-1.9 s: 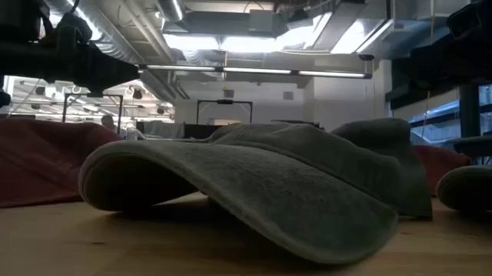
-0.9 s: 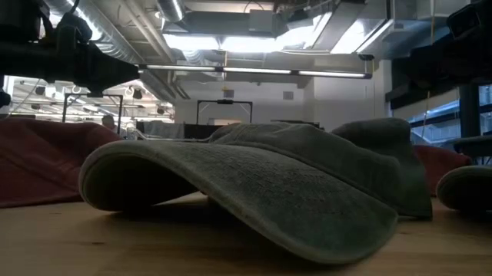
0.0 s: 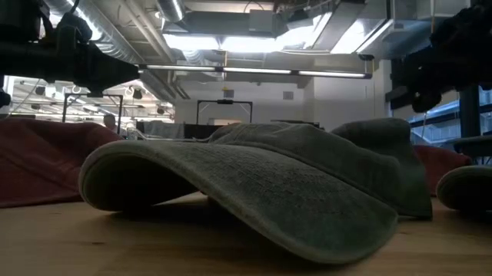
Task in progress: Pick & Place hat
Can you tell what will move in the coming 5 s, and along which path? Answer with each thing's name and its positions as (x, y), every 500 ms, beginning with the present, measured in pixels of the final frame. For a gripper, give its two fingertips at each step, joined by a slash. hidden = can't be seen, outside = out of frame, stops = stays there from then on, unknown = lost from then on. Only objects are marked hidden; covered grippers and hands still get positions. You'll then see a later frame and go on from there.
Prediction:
red baseball cap: (429, 170) (429, 170) (429, 170) hidden hidden (311, 52) (307, 81) (304, 110) (303, 127) (309, 127) (311, 127)
robot's right gripper: (408, 64)/(393, 80) (430, 131)/(424, 139) (457, 194)/(451, 191) (456, 202)/(454, 201) (358, 97)/(356, 96) (307, 17)/(306, 15) (291, 61)/(291, 59) (294, 103)/(294, 102) (308, 112)/(306, 111) (308, 109)/(305, 106) (309, 110)/(303, 105)

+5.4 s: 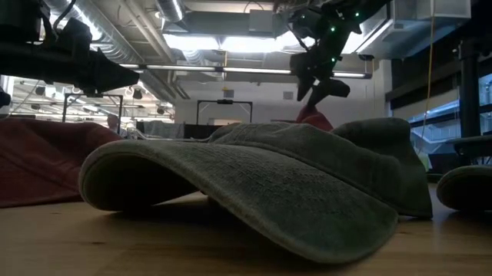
robot's left gripper: (138, 82)/(140, 78) (138, 83)/(140, 77) (142, 83)/(142, 76) (175, 62)/(176, 56) (217, 59)/(217, 55) (219, 64)/(215, 58) (219, 71)/(220, 68) (235, 100)/(236, 98) (228, 154)/(229, 160) (223, 161)/(213, 171) (216, 149)/(209, 153)
robot's right gripper: (308, 108)/(299, 100) (318, 77)/(305, 81) (329, 117)/(318, 119) (336, 85)/(330, 86) (343, 92)/(335, 93) (344, 91)/(335, 93) (344, 91)/(335, 93) (343, 92)/(335, 93) (344, 92)/(336, 94) (345, 94)/(337, 95) (346, 96)/(338, 97)

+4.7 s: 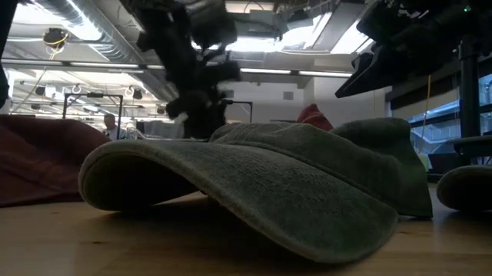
robot's left gripper: (228, 141)/(222, 147) (215, 156)/(208, 160) (210, 185)/(203, 189) (214, 177)/(211, 181) (207, 185)/(206, 188) (209, 186)/(208, 188) (218, 143)/(218, 143) (218, 144)/(218, 144) (209, 162)/(208, 165) (213, 159)/(212, 163) (211, 172)/(210, 176)

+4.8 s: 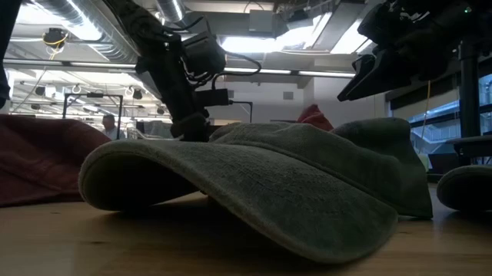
green baseball cap: hidden hidden hidden (204, 121) (196, 84) (169, 105) (157, 117) (151, 124) stops
robot's left gripper: (212, 159)/(212, 164) (207, 180)/(206, 184) (209, 173)/(209, 173) (230, 81)/(230, 81) (198, 50)/(198, 50) (182, 71)/(182, 71) (165, 83)/(165, 83) (165, 98)/(166, 98) (164, 100)/(167, 100) (162, 93)/(172, 97) (181, 93)/(181, 92)

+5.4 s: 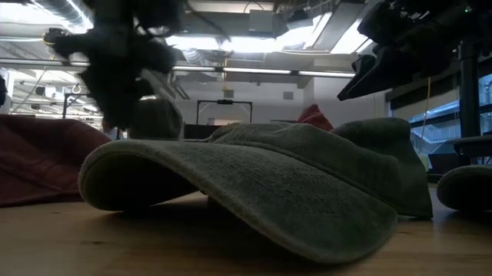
red baseball cap: (48, 161) (48, 161) (48, 161) (51, 162) (61, 163) (92, 163) (204, 134) (293, 106) (306, 102) stops
green baseball cap: (271, 184) (271, 184) (271, 184) (271, 184) (271, 184) (279, 185) (291, 186) stops
robot's left gripper: (122, 131)/(111, 128) (120, 141)/(102, 138) (85, 177)/(61, 175) (95, 190)/(76, 192) (94, 192)/(75, 194) (132, 184)/(131, 184) (235, 115)/(235, 115) (279, 67)/(279, 67) (283, 59)/(283, 59) stops
robot's right gripper: (349, 96)/(339, 98) (349, 96)/(339, 98) (349, 96)/(339, 97) (349, 96)/(339, 98) (349, 97)/(339, 98) (349, 97)/(339, 98) (328, 56)/(320, 62) (313, 25)/(310, 38) (294, 41)/(296, 48) (290, 48)/(295, 53) (296, 60)/(301, 63)

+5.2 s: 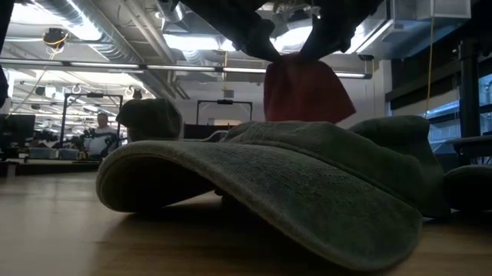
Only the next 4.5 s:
red baseball cap: (306, 103) (311, 97) (305, 90) (298, 102) (296, 113) (299, 118) (299, 123) stops
robot's left gripper: (280, 61)/(280, 61) (272, 61)/(275, 63) (242, 42)/(247, 40) (235, 48)/(239, 46) (234, 51)/(239, 48) stops
robot's right gripper: (297, 64)/(299, 65) (299, 59)/(299, 59) (299, 45)/(300, 45) (291, 58)/(292, 58) (287, 87)/(287, 87) (296, 91)/(297, 91) (296, 105)/(297, 104) (298, 105)/(304, 103) (313, 80)/(321, 78) (337, 83)/(334, 85)

